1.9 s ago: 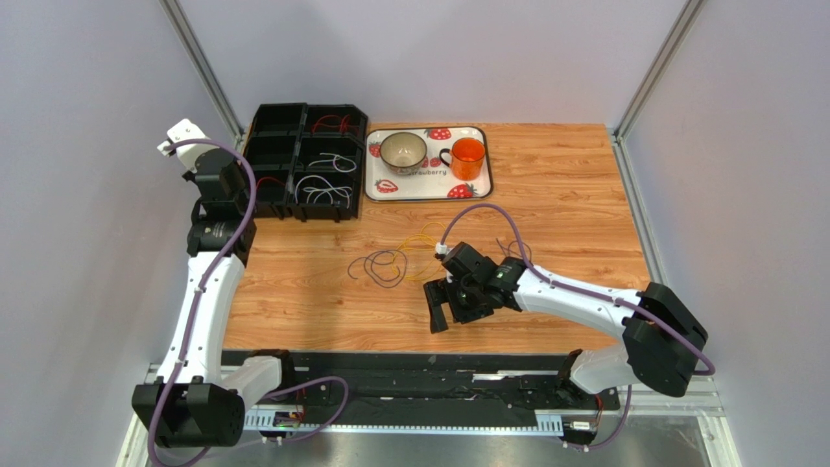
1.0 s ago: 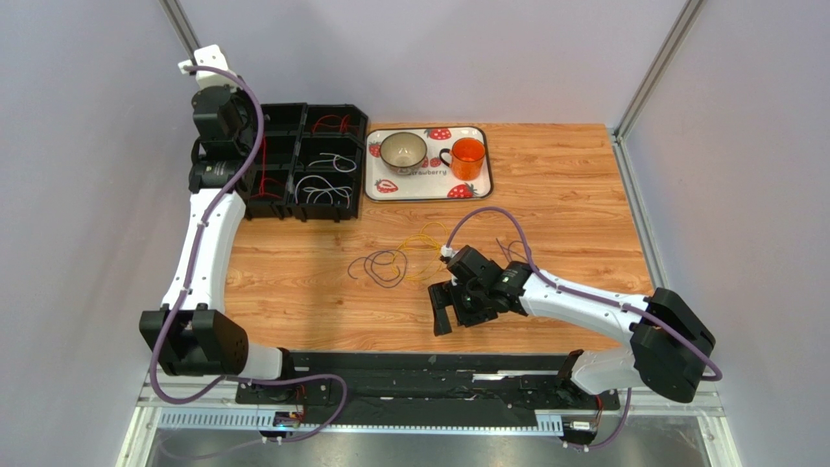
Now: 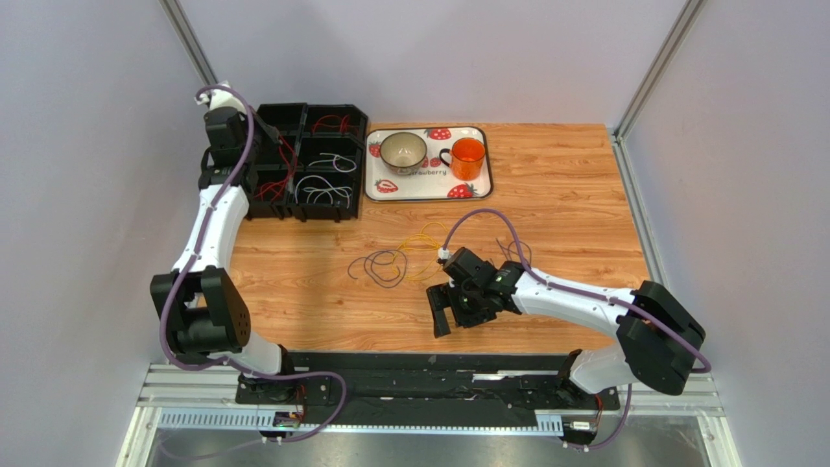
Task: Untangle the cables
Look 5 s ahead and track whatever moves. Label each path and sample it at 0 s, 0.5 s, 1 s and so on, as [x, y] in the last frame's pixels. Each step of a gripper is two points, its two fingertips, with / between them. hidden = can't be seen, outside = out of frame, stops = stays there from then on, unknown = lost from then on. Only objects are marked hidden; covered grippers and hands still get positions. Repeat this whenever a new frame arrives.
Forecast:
red cable: [275, 173] [266, 175] [263, 186] stops
robot's left gripper: [274, 131]/[274, 131] [243, 143]/[243, 143] [232, 179]/[232, 179] [239, 187]/[239, 187] [224, 191]/[245, 170] [234, 163]/[265, 143] [320, 202]/[355, 198] [353, 261]/[382, 264] [364, 281]/[391, 285] [355, 274]/[379, 276] [365, 270]/[378, 270]
robot's right gripper: [436, 334]/[466, 324] [436, 335]/[467, 325] [437, 335]/[467, 325] [437, 335]/[467, 325] [440, 333]/[470, 323] [443, 333]/[474, 324] [450, 334]/[481, 328] [462, 335]/[495, 334] [467, 318]/[503, 319] [456, 302]/[493, 299] [449, 292]/[484, 287]

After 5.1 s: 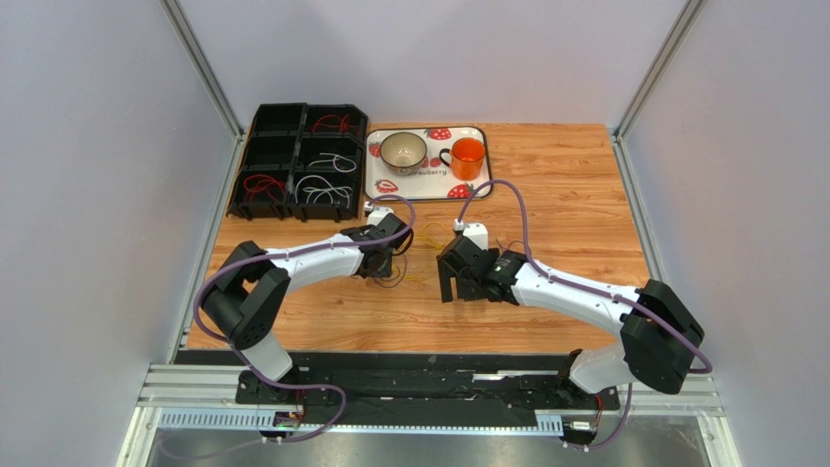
blue cable: [381, 267] [385, 269] [390, 247] [385, 261] [378, 250] [356, 184] [338, 149] [334, 155] stops
robot's left gripper: [368, 269]/[380, 270] [376, 270]/[381, 270] [377, 258]/[377, 258] [366, 240]/[366, 240] [365, 257]/[365, 257] [338, 154]/[338, 154] [329, 132]/[329, 132] [324, 143]/[324, 143] [308, 142]/[333, 136] [346, 165]/[372, 163] [379, 269]/[401, 273]
robot's right gripper: [448, 291]/[483, 286] [447, 293]/[481, 288] [448, 295]/[482, 290] [449, 292]/[483, 287] [451, 296]/[485, 292] [456, 306]/[489, 301] [450, 301]/[482, 295] [446, 296]/[477, 290] [446, 295]/[476, 289] [452, 300]/[482, 295] [467, 258]/[503, 260]

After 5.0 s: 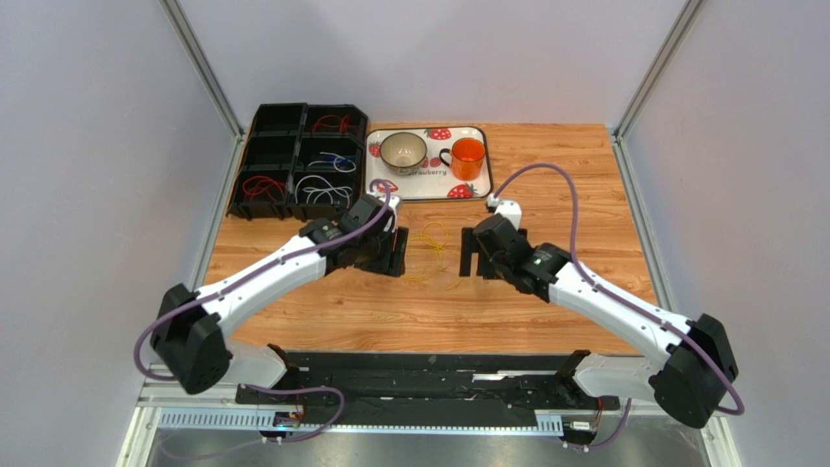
blue cable: hidden [513, 263] [505, 265] [427, 253] [411, 295] [401, 313] [402, 318] [402, 321] [407, 324] [410, 318] [397, 260]
robot's left gripper: [381, 265]/[403, 269] [338, 282]/[361, 288] [328, 288]/[351, 293] [319, 281]/[341, 286] [353, 270]/[368, 285] [383, 261]/[394, 281] [391, 273]/[396, 288] [398, 286]/[400, 292] [398, 290]/[400, 300] [403, 296]/[403, 296] [390, 222]/[390, 222]
robot's right gripper: [465, 264]/[501, 264] [490, 255]/[521, 259] [499, 257]/[499, 257] [438, 244]/[439, 244] [418, 284]/[418, 284] [412, 299]/[412, 299] [411, 302]/[411, 302] [410, 306]/[410, 306] [411, 305]/[411, 305] [413, 301]/[414, 299] [449, 265]/[482, 262]

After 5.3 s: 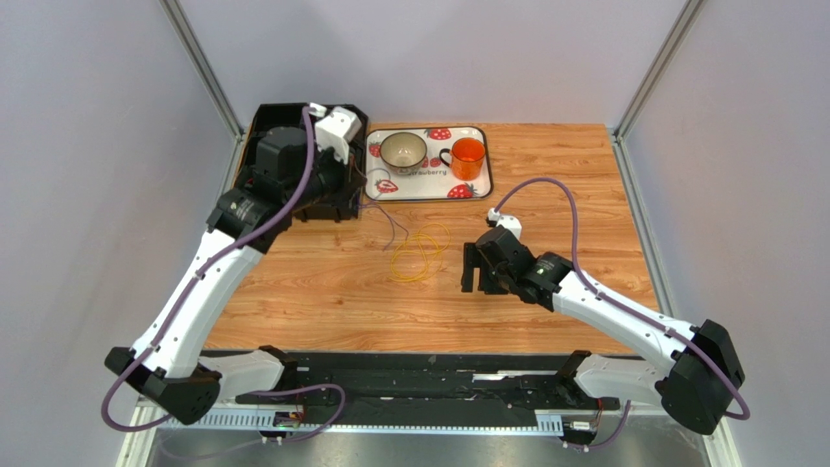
blue cable: [384, 210] [340, 148] [294, 116] [271, 116] [266, 133] [266, 149] hidden hidden [267, 157] stops
robot's left gripper: [366, 179]/[366, 179] [320, 110]/[320, 110] [280, 79]/[280, 79] [255, 86]/[255, 86] [241, 94]/[241, 94] [229, 106]/[259, 96] [259, 105]/[289, 97] [358, 184]/[385, 186] [400, 252]/[424, 258] [417, 254]/[440, 262] [420, 265]/[444, 273]
robot's right gripper: [463, 281]/[496, 281] [464, 295]/[495, 294] [456, 297]/[486, 294] [452, 295]/[481, 292] [451, 294]/[480, 291] [450, 293]/[479, 290] [450, 293]/[478, 289] [460, 287]/[489, 288] stops

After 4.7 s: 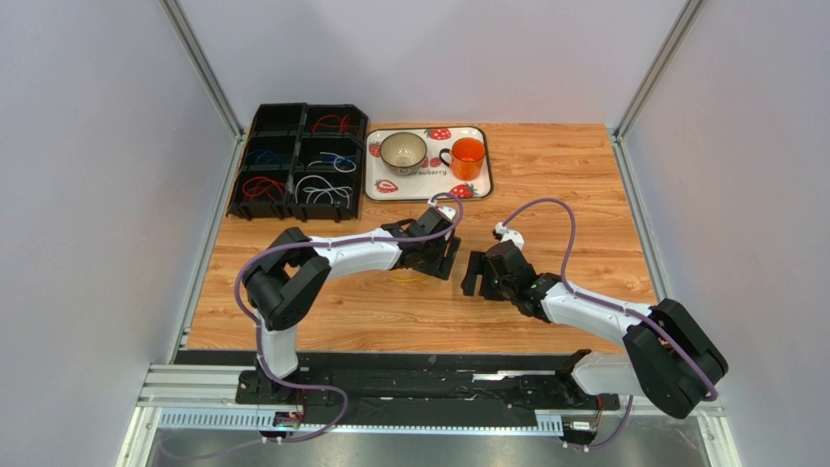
robot's left gripper: [424, 265]/[447, 273] [420, 265]/[440, 271] [432, 264]/[442, 267] [438, 265]/[443, 267] [441, 265]/[441, 265] [428, 234]/[428, 234] [416, 183]/[432, 189] [427, 238]/[447, 244] [435, 243]/[453, 249] [442, 247]/[447, 248] [444, 252]/[444, 252]

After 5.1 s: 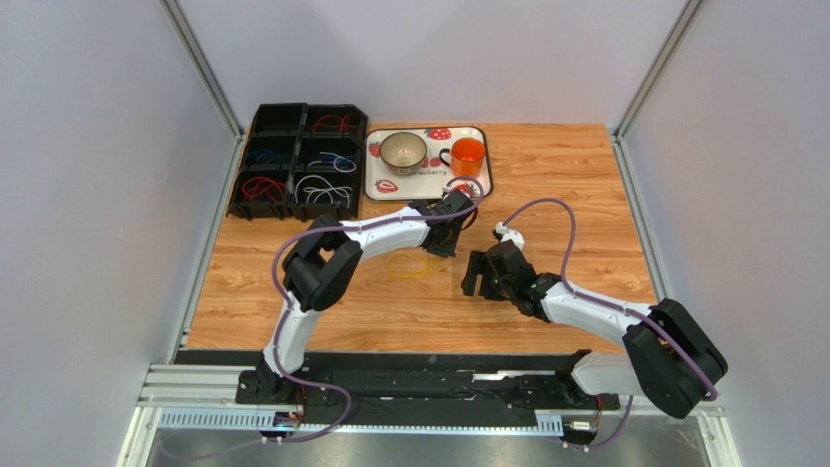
yellow cable: [418, 261] [412, 267] [414, 264] [415, 263] [415, 263] [415, 263] [415, 239] [378, 149] [348, 137] [326, 119] [310, 101]
robot's left gripper: [443, 253]/[443, 253] [418, 204]/[418, 204] [392, 186]/[417, 193] [399, 232]/[421, 247] [399, 232]/[417, 249] [404, 240]/[411, 246] [407, 223]/[407, 223] [378, 124]/[378, 124] [335, 101]/[335, 101] [302, 74]/[302, 74] [282, 53]/[282, 53]

